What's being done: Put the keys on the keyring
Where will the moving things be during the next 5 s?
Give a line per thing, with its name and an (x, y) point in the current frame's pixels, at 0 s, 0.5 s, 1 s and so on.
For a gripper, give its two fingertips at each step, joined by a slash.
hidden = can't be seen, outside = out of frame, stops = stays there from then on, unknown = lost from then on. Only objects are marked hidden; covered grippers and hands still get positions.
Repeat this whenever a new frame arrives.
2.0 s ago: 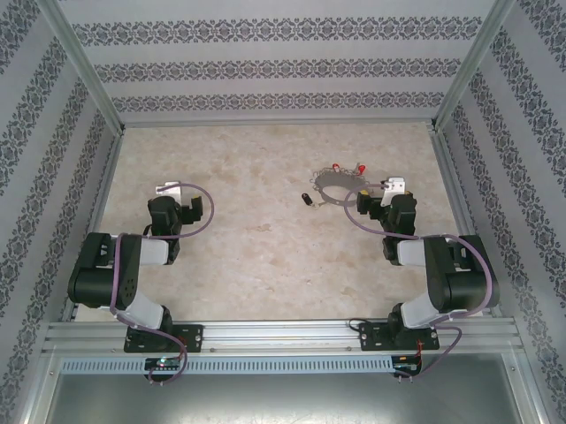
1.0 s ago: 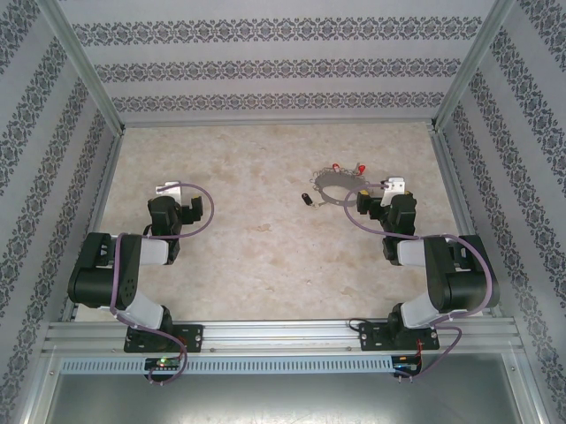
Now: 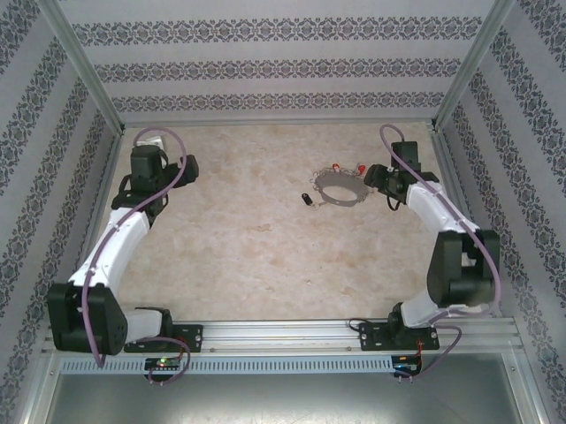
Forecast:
large metal keyring plate with red tags: (341, 185) (341, 185) (341, 185) (341, 185) (341, 185) (339, 184) (324, 180) (305, 175) (294, 177) (287, 182) (281, 185)
robot's left gripper: (158, 170)/(189, 162) (176, 189)/(205, 183) (175, 189)/(204, 184) (173, 191)/(202, 185) (173, 191)/(203, 185) (179, 193)/(208, 187) (211, 198)/(234, 185) (255, 190)/(273, 174) (271, 178)/(283, 168) (272, 179)/(283, 168) (261, 185)/(276, 169)
robot's right gripper: (372, 178)/(389, 186) (360, 196)/(376, 201) (359, 191)/(370, 194) (357, 199)/(368, 201) (362, 202)/(368, 202) (364, 200)/(364, 200) (339, 189)/(339, 189) (310, 187)/(310, 187) (302, 192)/(302, 192) (297, 199)/(297, 199) (296, 199)/(296, 199)

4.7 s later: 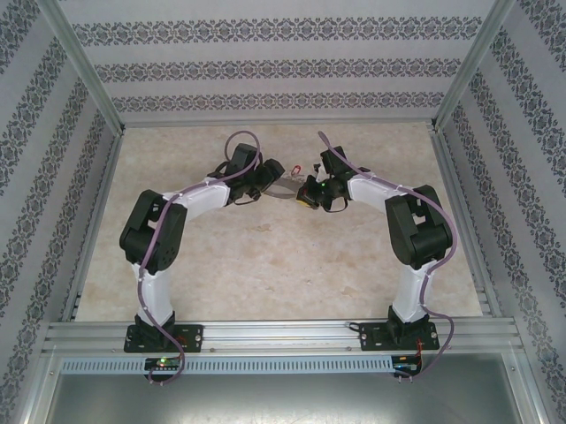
large metal keyring plate with red tags: (284, 185) (279, 185) (278, 169) (276, 148) (275, 128) (281, 104) (283, 97) (282, 94) stops
robot's left gripper: (267, 186)/(281, 173) (256, 193)/(275, 173) (264, 190)/(269, 184) (267, 180)/(267, 180) (265, 135)/(265, 135) (272, 108)/(272, 108) (270, 100)/(270, 100) stops
robot's right gripper: (298, 200)/(298, 201) (294, 200)/(294, 201) (284, 203)/(284, 204) (281, 202)/(284, 204) (284, 175)/(291, 177) (274, 200)/(282, 191) (274, 170)/(281, 164) (278, 149)/(287, 142) (279, 141)/(289, 136) (283, 133)/(291, 130) (288, 131)/(290, 130)

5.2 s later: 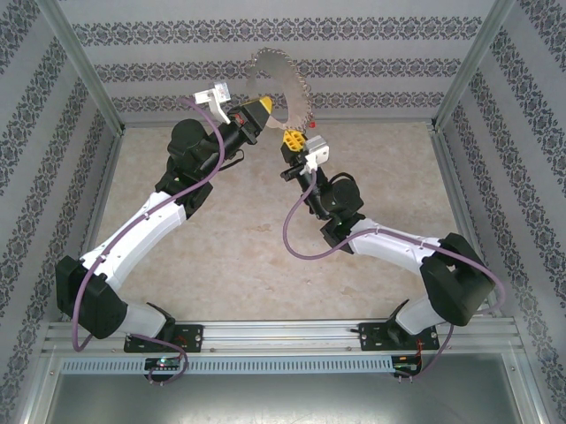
large metal keyring plate with red tags: (280, 91) (274, 133) (260, 184) (249, 218) (254, 219) (263, 219) (270, 221) (300, 233) (285, 233) (273, 232) (275, 232)
robot's left gripper: (269, 100)/(269, 100) (268, 129)/(268, 129) (248, 179)/(248, 179) (207, 197)/(229, 177) (234, 185)/(256, 193) (244, 185)/(258, 212) (248, 187)/(258, 214) (257, 194)/(262, 211) (275, 206)/(277, 219) (279, 209)/(280, 218) (277, 211)/(277, 211)
robot's right gripper: (287, 132)/(288, 131) (286, 160)/(286, 160) (271, 196)/(271, 196) (268, 209)/(268, 210) (266, 205)/(266, 205) (268, 202)/(268, 202) (282, 203)/(282, 203) (297, 218)/(297, 218) (291, 214)/(291, 214) (281, 212)/(281, 212) (279, 212)/(279, 212)

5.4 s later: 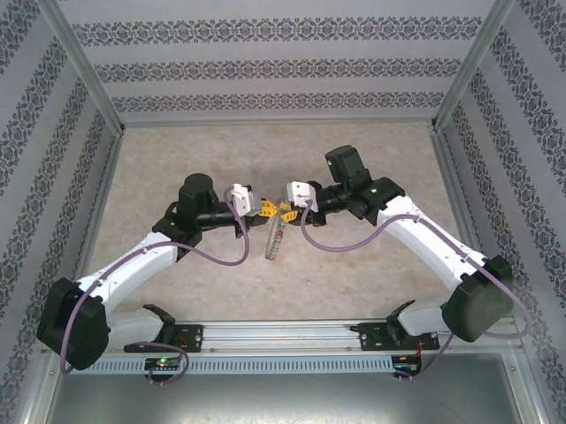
large metal keyring plate with red tags: (277, 231) (268, 227) (258, 223) (252, 222) stops
robot's left gripper: (277, 211)/(277, 211) (268, 202)/(268, 202) (247, 200)/(247, 200) stops
robot's right gripper: (282, 217)/(281, 210) (299, 196)/(302, 187) (320, 184)/(327, 183) (319, 198)/(323, 196) (313, 206)/(316, 204) (314, 210)/(318, 208) (314, 205)/(314, 205) (315, 196)/(320, 195) (312, 203)/(317, 204) stops

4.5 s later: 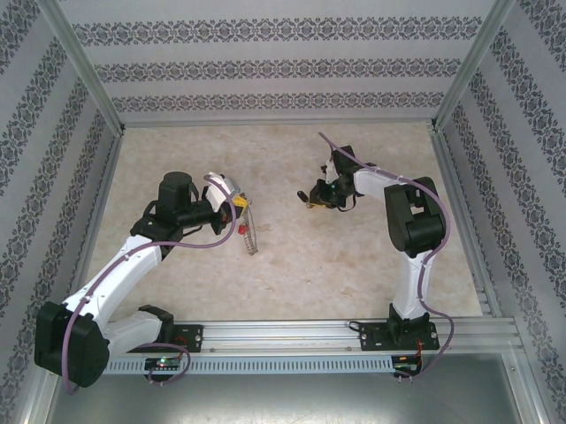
large metal keyring plate with red tags: (249, 224) (252, 223) (256, 224) (253, 225) (254, 226) (255, 227) (256, 226) (252, 229) (255, 224) (258, 219) (265, 219)
key with black tag: (306, 200) (306, 200) (305, 200) (305, 199) (304, 198) (302, 198) (302, 196) (301, 194) (299, 196) (298, 198) (291, 200)
robot's left gripper: (246, 204)/(246, 204) (246, 204)/(246, 204) (246, 204)/(246, 204) (246, 204)/(246, 204) (246, 204)/(247, 204) (246, 206)/(246, 206) (246, 207)/(246, 207) (246, 209)/(246, 209) (246, 209)/(246, 209) (253, 200)/(253, 200) (267, 203)/(267, 203)
robot's right gripper: (312, 202)/(316, 204) (311, 202)/(313, 203) (308, 202)/(311, 203) (308, 200)/(309, 201) (307, 202)/(310, 202) (306, 202)/(308, 203) (304, 200)/(307, 201) (303, 199)/(303, 199) (304, 195)/(304, 195) (301, 196)/(301, 196) (285, 207)/(285, 207)

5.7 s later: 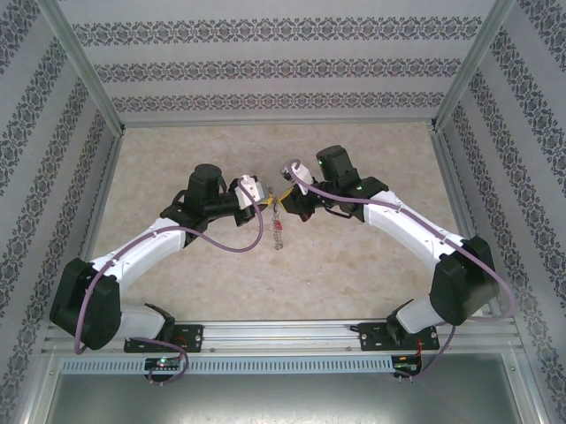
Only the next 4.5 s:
robot's right gripper: (280, 203)/(280, 203) (278, 202)/(278, 201) (278, 202)/(278, 202) (277, 199)/(278, 199) (277, 196)/(277, 196) (280, 193)/(280, 193) (280, 194)/(281, 194) (279, 196)/(279, 196) (278, 197)/(278, 197) (283, 192)/(284, 192)

